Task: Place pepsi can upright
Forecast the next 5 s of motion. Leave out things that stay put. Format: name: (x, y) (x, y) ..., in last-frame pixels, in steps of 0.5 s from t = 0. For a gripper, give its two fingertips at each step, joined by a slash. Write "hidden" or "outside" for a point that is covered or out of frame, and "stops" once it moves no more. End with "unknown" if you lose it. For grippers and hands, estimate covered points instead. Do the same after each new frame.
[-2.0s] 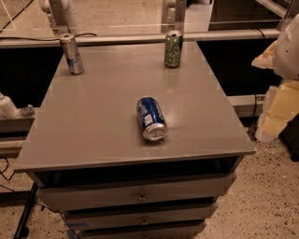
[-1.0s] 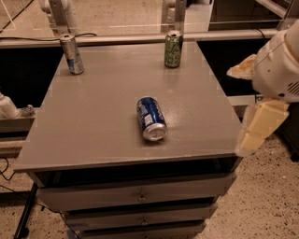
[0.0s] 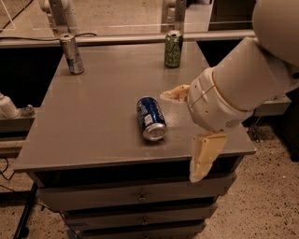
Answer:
robot gripper: (161, 96)/(195, 181) (149, 102)/(196, 180) (121, 109)/(186, 167) (97, 114)/(172, 150) (93, 118)/(173, 146) (96, 119)/(179, 139) (100, 116)/(184, 117) (105, 112)/(180, 107) (111, 113)/(178, 105) (120, 116)/(177, 108) (136, 123)/(167, 117)

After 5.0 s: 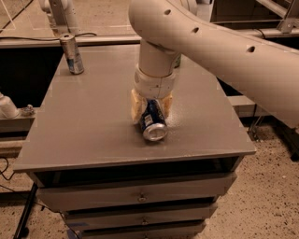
blue Pepsi can: (152, 119) (147, 112) (144, 104) (143, 96) (141, 88) (140, 75) (138, 63) (138, 67) (137, 69) (136, 72) (137, 77)
robot gripper: (136, 123)/(167, 117) (131, 115)/(160, 109) (128, 107)/(157, 101) (126, 99)/(155, 91) (123, 91)/(153, 82) (123, 80)/(144, 70) (123, 68)/(135, 57) (125, 70)/(133, 56) (124, 73)/(132, 58) (124, 76)/(131, 60) (125, 82)/(131, 65)

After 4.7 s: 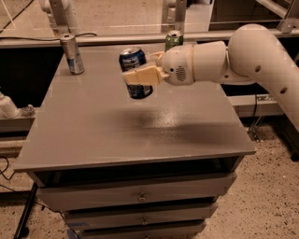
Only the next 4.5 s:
blue Pepsi can: (136, 73) (137, 78) (138, 84) (142, 91) (145, 96) (148, 101) (152, 103) stops
robot gripper: (124, 77)/(130, 61) (126, 85)/(132, 66) (128, 92)/(133, 71) (133, 98)/(138, 79) (136, 104)/(141, 84) (139, 111)/(144, 87) (143, 121)/(150, 84) (156, 126)/(166, 71) (173, 121)/(190, 51) (185, 118)/(207, 38)

